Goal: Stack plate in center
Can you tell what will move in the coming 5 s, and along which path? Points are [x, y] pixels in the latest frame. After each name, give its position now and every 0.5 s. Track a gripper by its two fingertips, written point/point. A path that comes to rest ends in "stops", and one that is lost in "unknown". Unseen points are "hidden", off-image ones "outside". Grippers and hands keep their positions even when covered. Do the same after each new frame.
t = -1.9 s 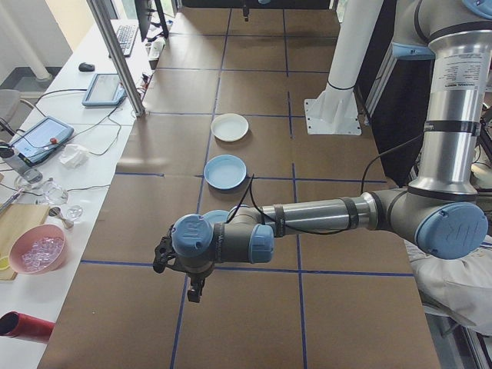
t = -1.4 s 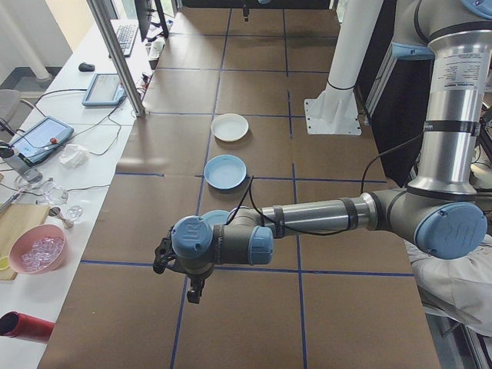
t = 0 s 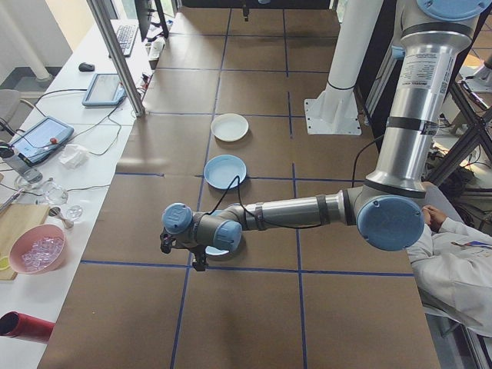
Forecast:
light blue plate: [219, 232] [219, 232] [219, 232] [219, 232] [219, 221] [218, 205] [220, 192] [223, 180] [225, 169] stops
left gripper: [199, 270]/[201, 265] [203, 272]/[205, 267] [207, 273]/[208, 268] [209, 269]/[210, 264] [207, 257]/[208, 253] [204, 242]/[205, 238] [206, 225]/[207, 222] [209, 209]/[210, 205] [212, 193]/[213, 190] [211, 191]/[212, 188] [210, 190]/[211, 186]

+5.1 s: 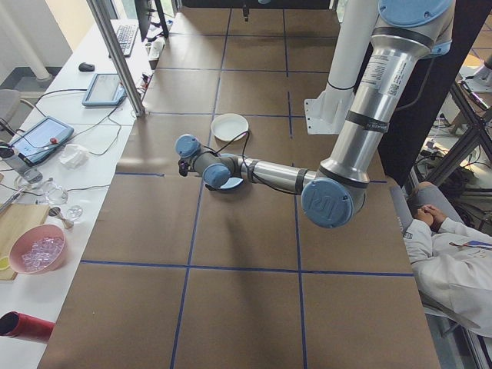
white plate: [229, 127] [229, 127] [229, 127] [229, 127] [229, 127] [229, 127] [229, 126] [228, 131] [225, 143] [222, 154] [223, 164]
left gripper: [210, 190]/[211, 185] [213, 167]/[213, 163] [217, 156]/[218, 152] [222, 152]/[223, 149] [228, 149]/[229, 145] [228, 146]/[229, 143] [228, 144]/[229, 142] [226, 148]/[227, 146] [224, 160]/[224, 158] [221, 172]/[221, 169] [221, 181]/[222, 178]

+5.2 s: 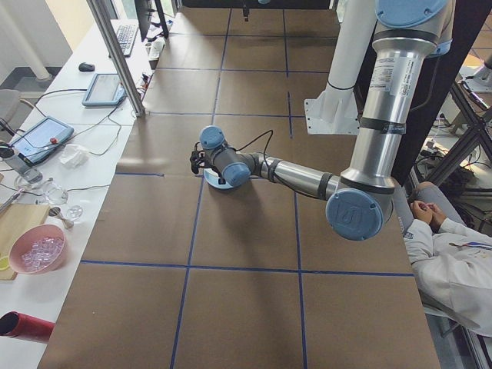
left gripper: [222, 184]/[223, 181] [222, 185]/[223, 181] [222, 187]/[223, 182] [213, 204]/[214, 200] [201, 226]/[203, 221] [191, 248]/[192, 243] [191, 270]/[193, 265] [191, 289]/[193, 284] [191, 295]/[193, 290] [187, 291]/[189, 286] [184, 288]/[186, 282]

